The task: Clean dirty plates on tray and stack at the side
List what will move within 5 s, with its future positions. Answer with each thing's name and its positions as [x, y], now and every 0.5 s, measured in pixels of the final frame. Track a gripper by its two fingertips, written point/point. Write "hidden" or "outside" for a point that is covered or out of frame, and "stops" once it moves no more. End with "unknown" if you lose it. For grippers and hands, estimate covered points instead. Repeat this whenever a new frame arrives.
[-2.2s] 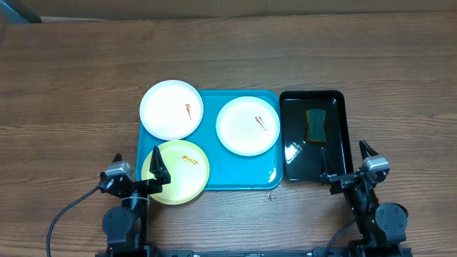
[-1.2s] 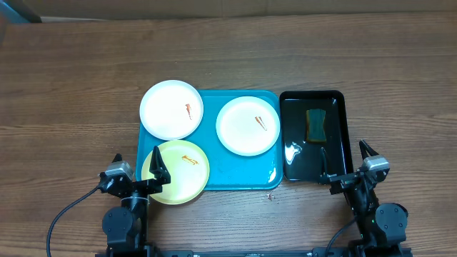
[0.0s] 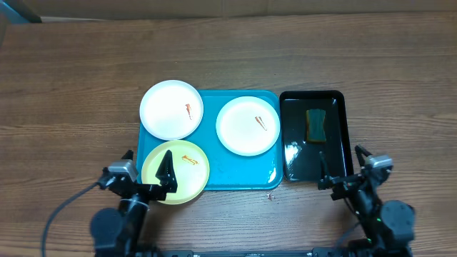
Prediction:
green and yellow sponge: [316, 126] [316, 126] [316, 126] [316, 126] [314, 129] [314, 136] [314, 136] [314, 137] [314, 138] [317, 132] [315, 123]
robot's left gripper: [132, 151]/[168, 151] [138, 132]/[175, 127] [185, 124]/[207, 118] [208, 130]/[230, 127] [207, 130]/[229, 126] [208, 129]/[229, 126] [211, 135]/[231, 133] [210, 133]/[231, 131] [218, 132]/[221, 132] [206, 135]/[215, 134] [211, 134]/[211, 134]
robot's right gripper: [321, 154]/[356, 146] [332, 119]/[374, 116] [308, 96]/[337, 100] [304, 116]/[330, 121] [313, 138]/[322, 140] [308, 133]/[326, 137] [311, 126]/[322, 128] [307, 129]/[323, 132] [316, 139]/[316, 139] [319, 132]/[319, 132] [323, 120]/[323, 120]

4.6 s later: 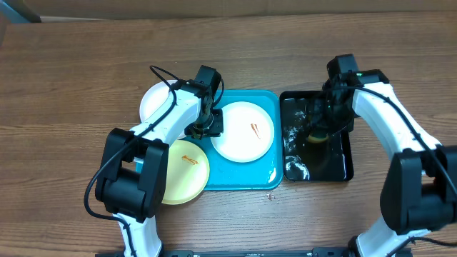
green and yellow sponge: [318, 129] [314, 121] [269, 127] [260, 133] [249, 136] [278, 132] [318, 126] [318, 133] stops
robot's right gripper: [320, 128]/[320, 128] [313, 118]/[313, 118] [260, 117]/[260, 117] [266, 130]/[267, 130] [246, 137]/[246, 137] [261, 115]/[261, 115] [318, 128]/[318, 128] [314, 118]/[337, 125] [350, 96]/[380, 113] [351, 92]/[381, 108] [351, 92]/[381, 108]

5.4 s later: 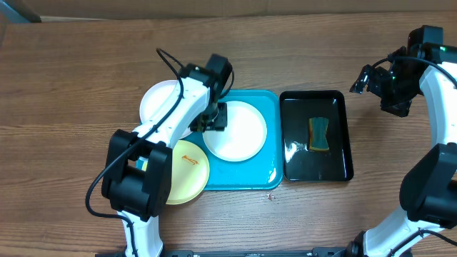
white plate: [235, 131] [239, 135] [241, 111] [271, 97] [307, 101] [255, 98] [181, 92] [108, 95] [74, 120] [87, 131] [87, 131]
robot's left gripper: [203, 129]/[217, 129] [207, 139]/[209, 139] [212, 108]/[212, 108] [237, 86]/[237, 86] [285, 94]/[285, 94] [285, 90]/[285, 90] [191, 87]/[191, 87] [65, 112]/[65, 112] [53, 140]/[53, 139] [79, 152]/[94, 134] [115, 158]/[137, 145]

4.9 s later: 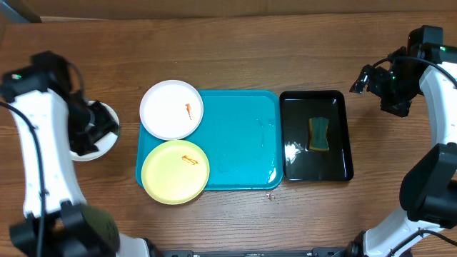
yellow plate: [176, 172] [176, 172] [178, 173] [189, 169] [209, 159] [231, 154] stops
robot's left gripper: [103, 150]/[123, 135] [131, 187]/[151, 174] [143, 200]/[154, 192] [161, 191]/[161, 191] [182, 160]/[182, 160] [200, 155]/[200, 155] [197, 154]/[202, 153] [194, 154]/[204, 152] [193, 155]/[205, 153] [193, 156]/[204, 154] [191, 161]/[203, 159]
robot's right gripper: [351, 92]/[381, 108] [351, 92]/[381, 108] [351, 92]/[381, 108] [351, 92]/[381, 108] [351, 92]/[381, 108] [351, 79]/[379, 94] [326, 116]/[346, 122] [318, 141]/[329, 143] [310, 129]/[327, 133] [309, 129]/[322, 132] [313, 133]/[328, 135]

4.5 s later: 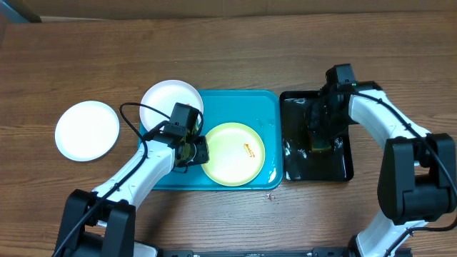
green and yellow sponge: [319, 136] [320, 132] [321, 128] [321, 125] [319, 126] [317, 126] [277, 125] [254, 134] [256, 143] [250, 147] [239, 147]
robot's left gripper: [193, 156]/[204, 154] [191, 161]/[203, 159] [192, 163]/[202, 161] [199, 158]/[199, 158] [195, 159]/[203, 157] [200, 157]/[200, 157] [204, 154]/[204, 154] stops
robot's right gripper: [308, 130]/[322, 132] [313, 135]/[328, 137] [321, 132]/[321, 132] [322, 122]/[322, 122] [318, 124]/[318, 124] [318, 127]/[318, 127] [275, 122]/[275, 122] [258, 131]/[258, 131] [262, 141]/[262, 141] [255, 147]/[255, 147] [240, 155]/[240, 155]

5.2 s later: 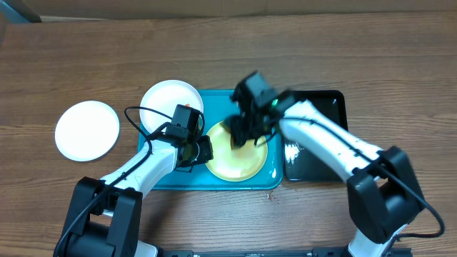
yellow plate: [236, 150] [236, 150] [233, 156] [233, 121] [233, 88] [242, 93] [180, 102] [118, 111] [71, 120] [86, 129] [89, 131]
green and yellow sponge: [236, 132] [306, 119] [316, 136] stops
robot's left gripper: [204, 155]/[207, 154] [204, 155]/[208, 154] [200, 161]/[200, 161] [181, 115]/[181, 115] [204, 89]/[204, 89] [225, 87]/[225, 87] [133, 88]/[133, 88] [29, 134]/[29, 134] [46, 145]/[47, 143] [74, 136]/[85, 117] [139, 123]/[152, 115]
robot's right gripper: [236, 133]/[236, 133] [309, 122]/[309, 122] [309, 125]/[328, 129] [335, 97]/[367, 111] stops

